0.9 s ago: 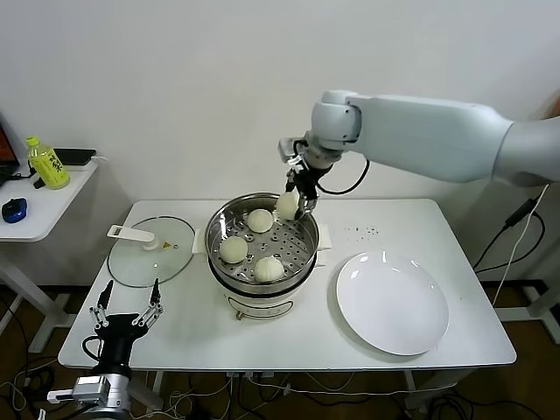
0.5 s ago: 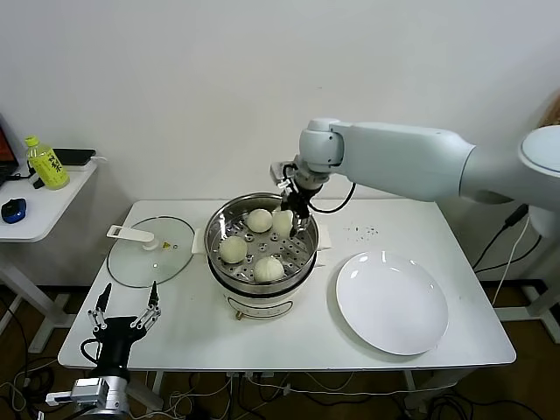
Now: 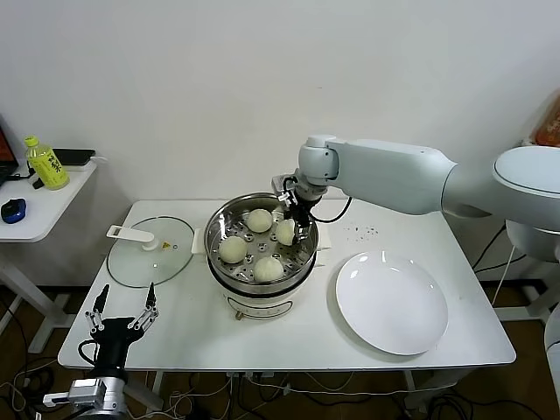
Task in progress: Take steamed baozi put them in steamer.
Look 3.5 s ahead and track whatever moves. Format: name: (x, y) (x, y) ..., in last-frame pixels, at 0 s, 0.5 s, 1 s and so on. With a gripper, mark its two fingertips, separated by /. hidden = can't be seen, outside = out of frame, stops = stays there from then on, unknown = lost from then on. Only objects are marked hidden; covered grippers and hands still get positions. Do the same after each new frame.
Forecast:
robot's left gripper: (107, 285)/(151, 283) (108, 285)/(152, 283) (108, 285)/(152, 283) (110, 284)/(154, 282) (114, 285)/(158, 283) (119, 286)/(163, 285) (126, 286)/(170, 285) (132, 289)/(175, 288)
robot's right gripper: (286, 221)/(293, 243) (286, 223)/(293, 245) (284, 219)/(293, 246) (286, 201)/(294, 231) (291, 172)/(293, 205) (325, 160)/(318, 194) (352, 166)/(333, 196) (376, 208)/(347, 228)

